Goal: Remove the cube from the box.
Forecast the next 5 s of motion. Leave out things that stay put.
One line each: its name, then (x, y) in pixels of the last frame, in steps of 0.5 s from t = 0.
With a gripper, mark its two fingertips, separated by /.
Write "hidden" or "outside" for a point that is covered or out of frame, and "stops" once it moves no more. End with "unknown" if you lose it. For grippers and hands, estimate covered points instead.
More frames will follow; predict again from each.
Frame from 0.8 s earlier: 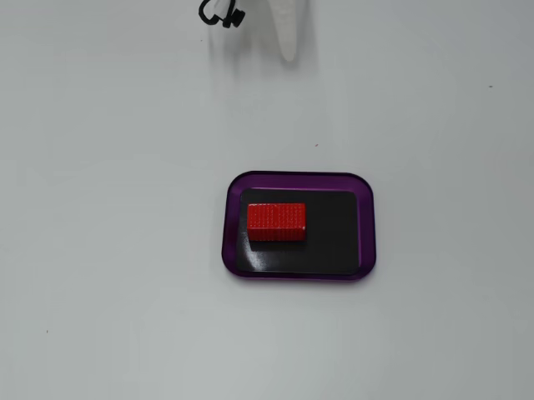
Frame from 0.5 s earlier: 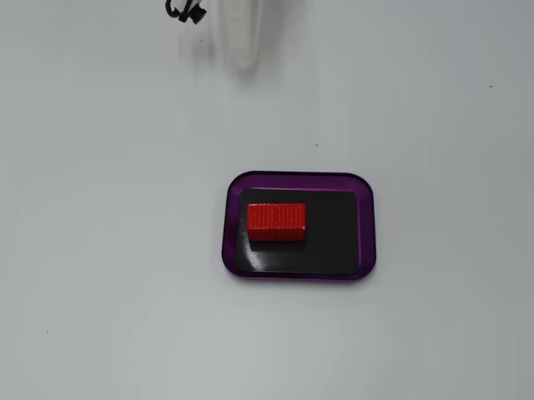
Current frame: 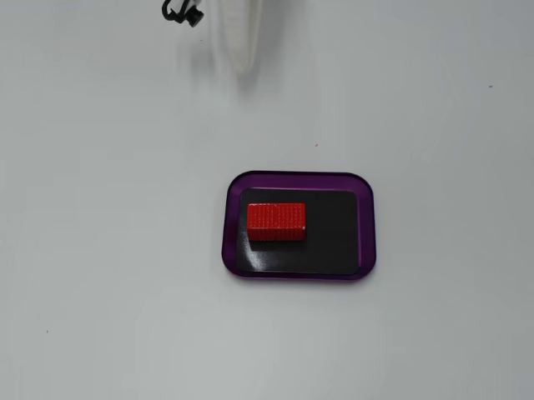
red block: (276, 222) (276, 222) (276, 222) (278, 235) (279, 242) (279, 242) (281, 239) (279, 223) (275, 192) (268, 125) (263, 72)
white robot gripper: (242, 74)/(243, 71) (229, 57)/(230, 54) (223, 158)/(224, 152) (265, 211)/(264, 193) (288, 240)/(287, 210) (286, 245)/(286, 200) (291, 261)/(289, 202) (292, 251)/(290, 203) (289, 217)/(288, 186) (283, 150)/(283, 118) (281, 92)/(280, 61)

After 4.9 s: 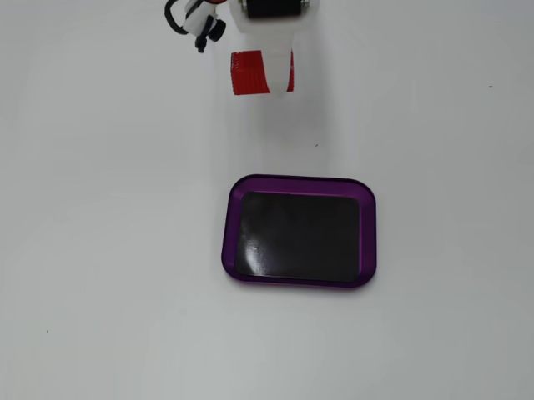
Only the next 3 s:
red block: (262, 72) (268, 76) (275, 79) (281, 83) stops
white robot gripper: (279, 96)/(279, 64) (288, 76)/(287, 46) (298, 55)/(296, 28) (307, 35)/(305, 10) (260, 59)/(260, 47) (234, 71)/(236, 67) (240, 67)/(241, 63)

